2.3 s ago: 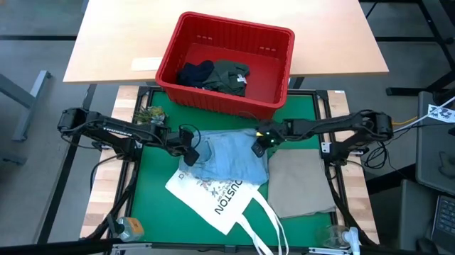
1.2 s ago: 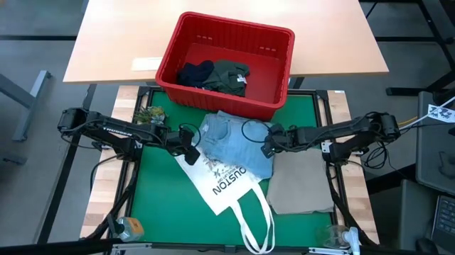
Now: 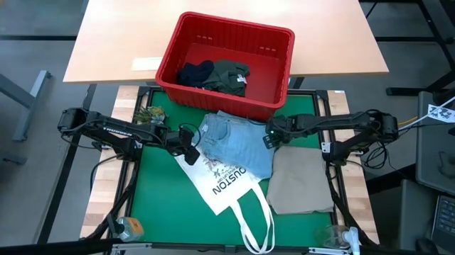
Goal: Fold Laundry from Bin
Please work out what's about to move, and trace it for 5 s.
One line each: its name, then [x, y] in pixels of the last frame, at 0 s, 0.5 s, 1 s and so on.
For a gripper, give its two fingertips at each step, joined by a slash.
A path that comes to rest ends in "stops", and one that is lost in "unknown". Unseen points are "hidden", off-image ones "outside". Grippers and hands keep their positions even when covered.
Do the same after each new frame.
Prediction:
light blue denim shorts: [235, 145] [235, 144] [235, 143] [231, 143] [230, 143] [226, 147] stops
white Houston tote bag: [224, 181] [224, 181] [224, 181] [219, 181] [218, 181] [211, 182] [205, 183] [205, 183] [207, 184] [211, 183] [211, 183]
robot's left gripper: [193, 149]/[197, 153] [193, 148]/[197, 153] [193, 148]/[197, 153] [193, 151]/[197, 156] [193, 151]/[197, 156] [193, 151]/[197, 156] [194, 149]/[198, 153] [196, 155]/[200, 160] stops
robot's right gripper: [273, 140]/[282, 136] [271, 139]/[279, 136] [270, 141]/[278, 138] [265, 144]/[268, 142] [265, 144]/[266, 143] [258, 148]/[258, 148] [254, 148]/[254, 148] [254, 152]/[254, 152] [256, 145]/[256, 145] [256, 142]/[259, 139] [265, 146]/[269, 139]

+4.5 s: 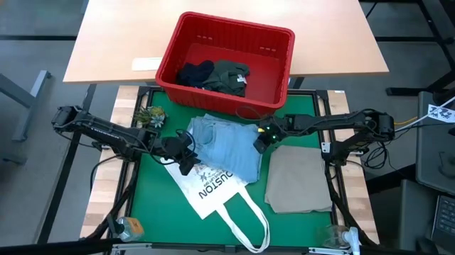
robot's left gripper: [198, 157]/[201, 162] [198, 156]/[201, 161] [198, 154]/[201, 160] [198, 154]/[201, 160] [201, 153]/[204, 159] [201, 153]/[204, 158] [211, 154]/[214, 159] [246, 165]/[248, 171] [261, 166]/[265, 170] stops
robot's right gripper: [256, 142]/[259, 139] [265, 146]/[269, 139] [281, 153]/[284, 145] [277, 159]/[279, 151] [279, 162]/[281, 155] [279, 161]/[279, 161] [275, 158]/[276, 157] [272, 156]/[272, 155] [272, 156]/[272, 155] [272, 158]/[272, 157] [266, 155]/[266, 154]

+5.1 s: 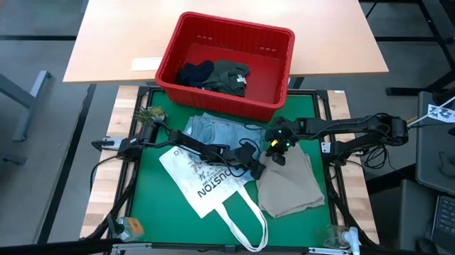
folded grey garment: [289, 181] [289, 181] [289, 181] [289, 181] [290, 182] [290, 182] [290, 183] [292, 181] [281, 183] [257, 176] [239, 157]
robot's left gripper: [262, 164]/[266, 167] [263, 165]/[264, 165] [263, 166]/[264, 166] [263, 167]/[264, 167] [263, 167]/[264, 167] [263, 166]/[264, 167] [266, 165]/[266, 166] [274, 167]/[274, 167] [267, 166]/[267, 166] [249, 153]/[249, 153] [226, 133]/[226, 133]
robot's right gripper: [266, 155]/[266, 154] [266, 155]/[266, 153] [275, 155]/[278, 149] [296, 152]/[299, 144] [301, 160]/[304, 154] [297, 162]/[301, 156] [297, 161]/[298, 160] [297, 157]/[298, 156] [291, 161]/[292, 160] [276, 162]/[276, 161] [257, 141]/[257, 140]

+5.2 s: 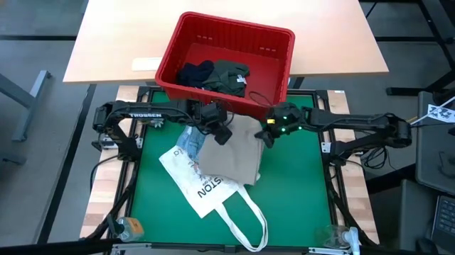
folded grey garment: [232, 149] [231, 144] stops
robot's left gripper: [221, 127]/[221, 127] [214, 124]/[214, 124] [212, 122]/[213, 122] [211, 121]/[214, 123] [215, 115]/[218, 118] [227, 118]/[229, 120] [222, 120]/[223, 121] [223, 121]/[224, 122] [227, 130]/[227, 131] [223, 154]/[223, 155] [209, 159]/[210, 160]
robot's right gripper: [255, 135]/[256, 134] [254, 130]/[255, 129] [255, 126]/[256, 125] [254, 127]/[258, 124] [257, 123]/[261, 119] [253, 122]/[258, 118] [254, 128]/[259, 124] [255, 131]/[259, 127] [258, 133]/[263, 129] [249, 155]/[252, 149] [250, 171]/[252, 164]

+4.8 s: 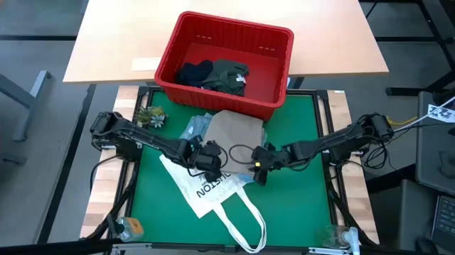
robot's left gripper: [214, 157]/[215, 158] [207, 160]/[208, 161] [215, 163]/[216, 165] [214, 144]/[215, 145] [211, 146]/[211, 147] [223, 129]/[224, 130] [219, 120]/[220, 121] [218, 125]/[219, 126] [214, 122]/[215, 123] [213, 114]/[214, 115] [213, 114]/[214, 115]
robot's right gripper: [249, 168]/[252, 162] [249, 170]/[252, 164] [249, 169]/[252, 162] [250, 154]/[254, 148] [250, 158]/[254, 152] [250, 142]/[255, 136] [252, 133]/[257, 128] [251, 136]/[256, 130] [243, 118]/[247, 110] [243, 90]/[249, 83] [248, 69]/[254, 65]

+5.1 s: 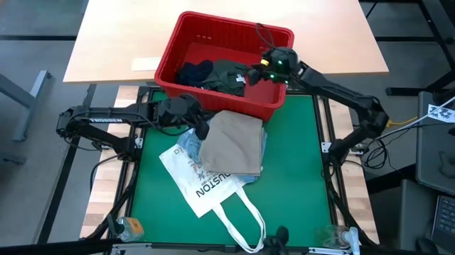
dark green garment: [227, 78] [227, 78] [227, 78] [227, 78] [227, 78] [226, 77] [237, 74] [252, 70] [267, 67] [280, 77] [282, 77]
navy garment: [196, 74] [196, 74] [196, 74] [196, 74] [196, 74] [196, 74] [199, 76] [202, 78] [206, 80] stops
robot's left gripper: [214, 115]/[214, 116] [214, 117]/[215, 118] [214, 117]/[215, 118] [214, 117]/[215, 118] [214, 117]/[215, 118] [214, 117]/[214, 118] [214, 117]/[214, 118] [213, 117]/[214, 118] [214, 116]/[215, 118] [226, 116]/[228, 124] [241, 114]/[244, 121]
robot's right gripper: [246, 69]/[252, 66] [228, 69]/[232, 68] [227, 75]/[232, 75] [224, 80]/[229, 80] [224, 76]/[228, 77] [220, 77]/[220, 77] [222, 57]/[222, 57] [248, 23]/[248, 23] [286, 25]/[286, 25] [314, 38]/[314, 38] [314, 38]/[314, 37]

